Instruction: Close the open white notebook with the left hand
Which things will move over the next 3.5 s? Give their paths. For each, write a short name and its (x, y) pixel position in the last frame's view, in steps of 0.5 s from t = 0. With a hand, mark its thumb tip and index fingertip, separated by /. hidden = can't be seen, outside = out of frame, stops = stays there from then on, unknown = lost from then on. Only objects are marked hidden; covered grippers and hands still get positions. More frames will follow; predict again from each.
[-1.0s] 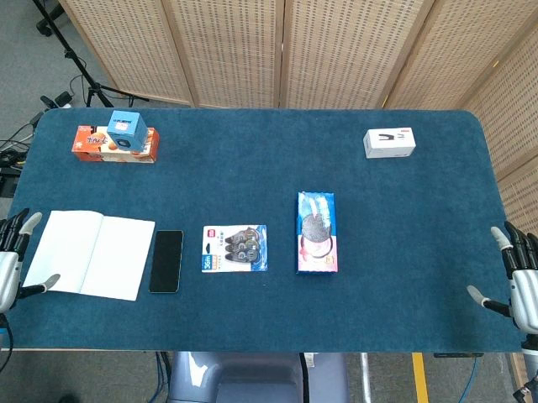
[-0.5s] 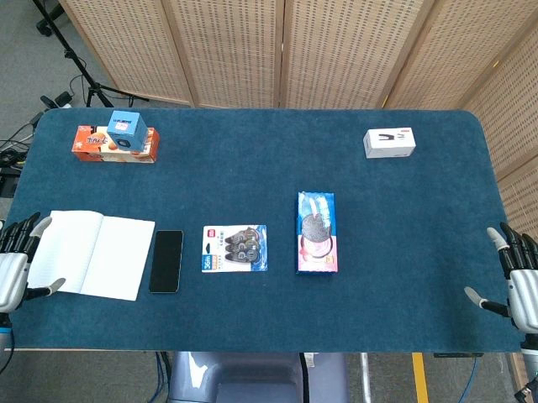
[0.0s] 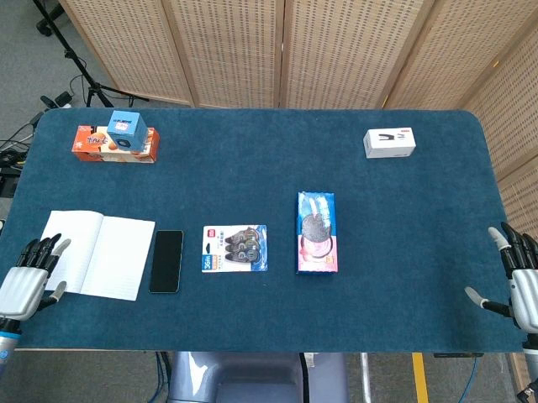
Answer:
white notebook: (90, 254) (90, 254) (90, 254) (90, 254) (90, 254) (91, 252) (104, 242) (131, 249)
left robot hand: (65, 283)/(69, 240) (76, 294)/(81, 253) (65, 295)/(69, 254) (59, 293)/(62, 252) (58, 290)/(60, 249) (54, 285)/(59, 246) (78, 275)/(97, 244) (113, 285)/(144, 270)

